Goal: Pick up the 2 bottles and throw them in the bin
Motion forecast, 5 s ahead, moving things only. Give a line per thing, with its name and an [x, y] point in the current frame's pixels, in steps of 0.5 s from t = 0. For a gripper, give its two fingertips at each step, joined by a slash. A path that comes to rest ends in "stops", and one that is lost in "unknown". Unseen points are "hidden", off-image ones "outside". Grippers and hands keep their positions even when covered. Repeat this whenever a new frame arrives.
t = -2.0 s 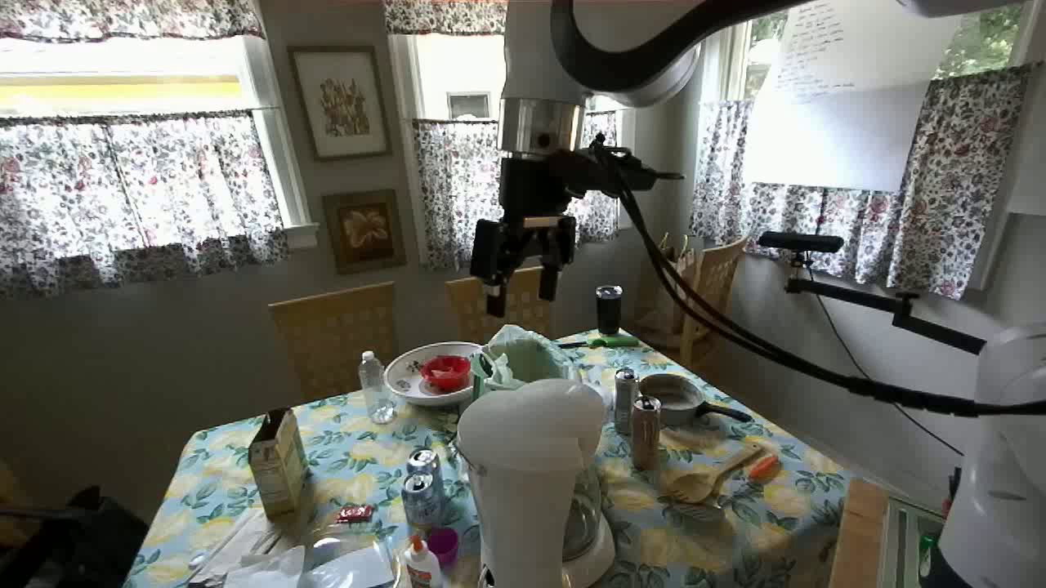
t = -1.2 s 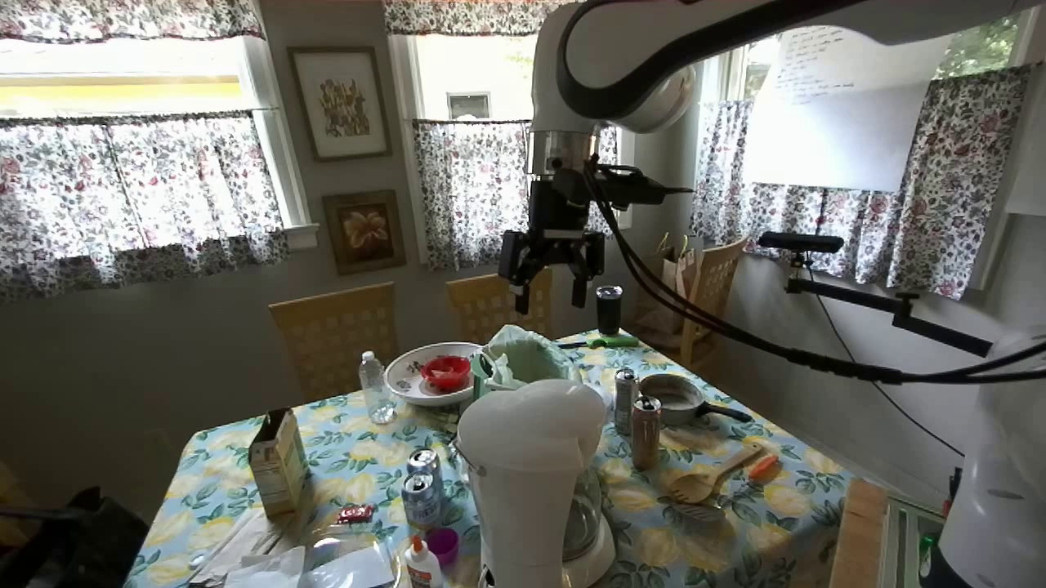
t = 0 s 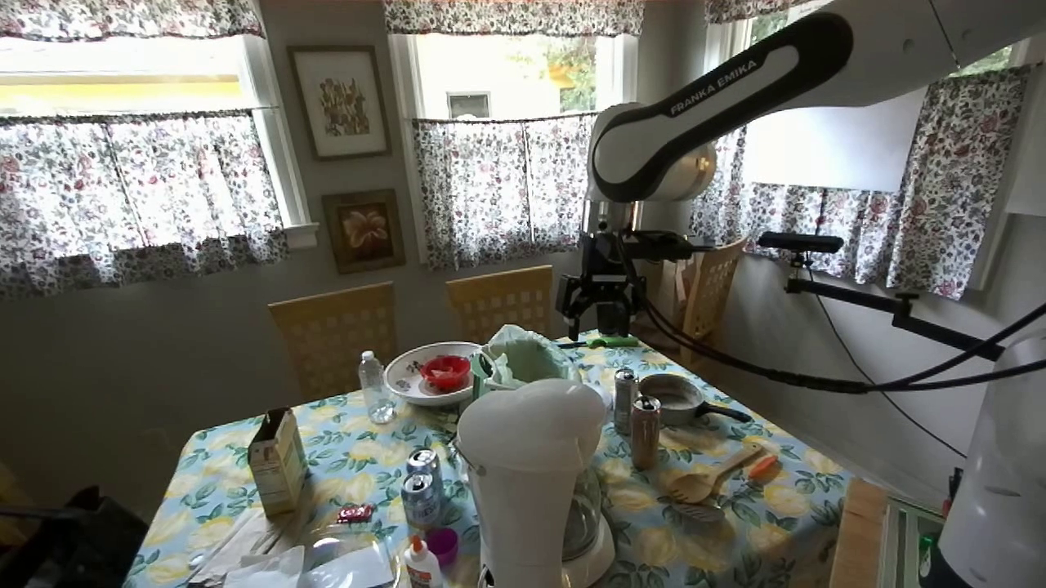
copper-colored slim can: [644, 433] [644, 433] [644, 433] [644, 433] [644, 433] [644, 433] [644, 433] [641, 421] [637, 408] [634, 394] [620, 341]
gripper: [622, 335]/[576, 339] [633, 343]/[590, 351] [643, 357]/[606, 367] [639, 370]/[608, 384] [647, 382]/[618, 398] [658, 388]/[630, 405] [664, 393]/[636, 410] [660, 401]/[639, 415] [655, 399]/[637, 411] [649, 362]/[631, 374] [640, 306]/[623, 319]

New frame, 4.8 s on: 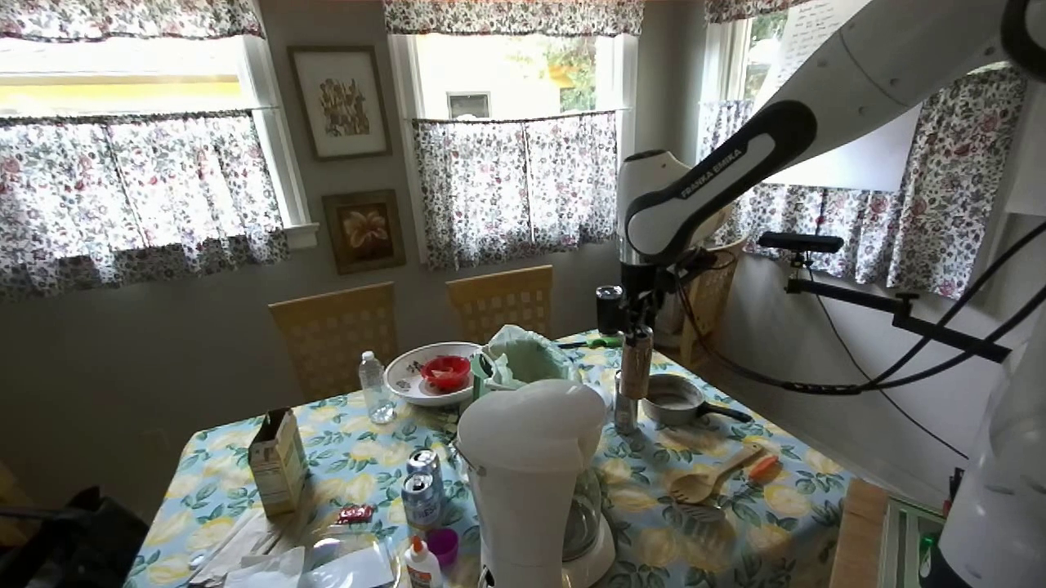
copper-colored slim can: [636, 363] [598, 310] [565, 284] [543, 283] [528, 283] hidden hidden hidden hidden hidden hidden
gripper: [650, 331]/[633, 344] [617, 274]/[600, 287] [589, 249]/[571, 260] [560, 247]/[542, 257] [552, 247]/[534, 256] [551, 243]/[530, 254] [554, 238]/[526, 251] [570, 246]/[541, 258] [620, 273]/[589, 284] [643, 311]/[611, 318] [645, 327]/[614, 335]

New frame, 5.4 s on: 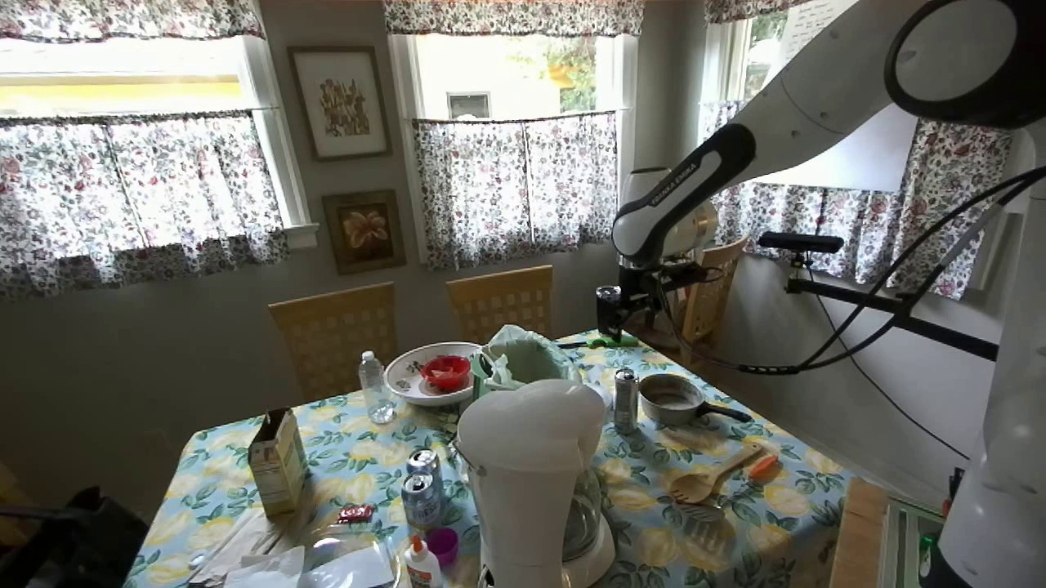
silver slim can: [624, 402] [624, 402] [624, 402] [624, 402] [624, 402] [624, 400] [622, 376] [606, 341] [589, 305] [563, 289] [550, 307]
gripper: [649, 328]/[619, 340] [641, 340]/[614, 354] [637, 356]/[611, 367] [642, 365]/[618, 376] [638, 368]/[616, 381] [631, 371]/[617, 380] [628, 351]/[615, 361] [625, 298]/[614, 311] [596, 267]/[587, 282] [569, 250]/[560, 265] [550, 249]/[541, 264]

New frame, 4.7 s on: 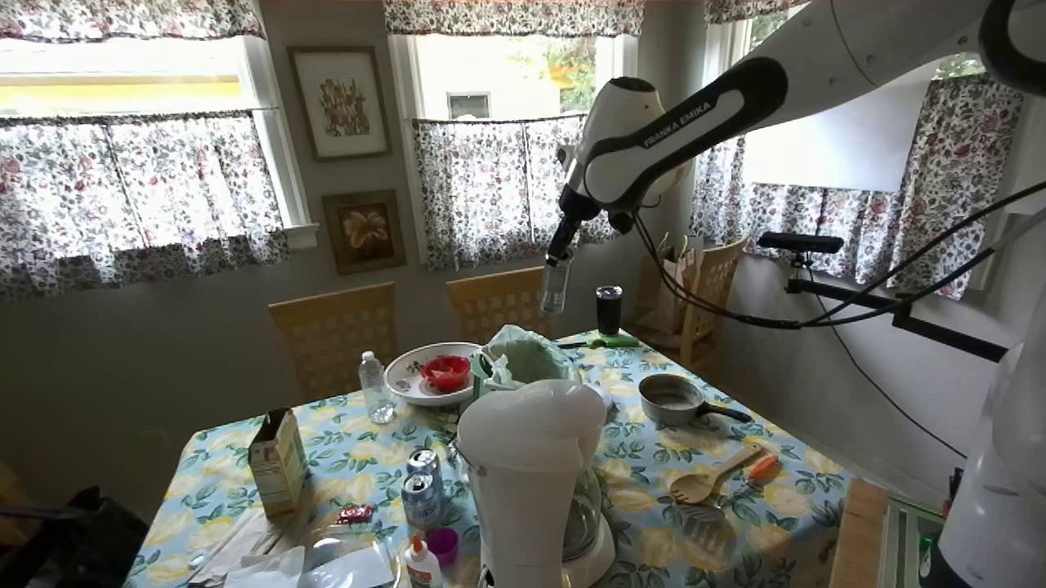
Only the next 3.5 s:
silver slim can: [554, 284] [548, 319] [542, 354] [526, 375] [513, 377] [513, 377] hidden hidden
gripper: [562, 247]/[553, 263] [546, 251]/[538, 266] [539, 255]/[531, 271] [540, 247]/[529, 270] [544, 252]/[532, 274] [567, 266]/[554, 286] [598, 290]/[581, 307] [629, 313]/[609, 329]

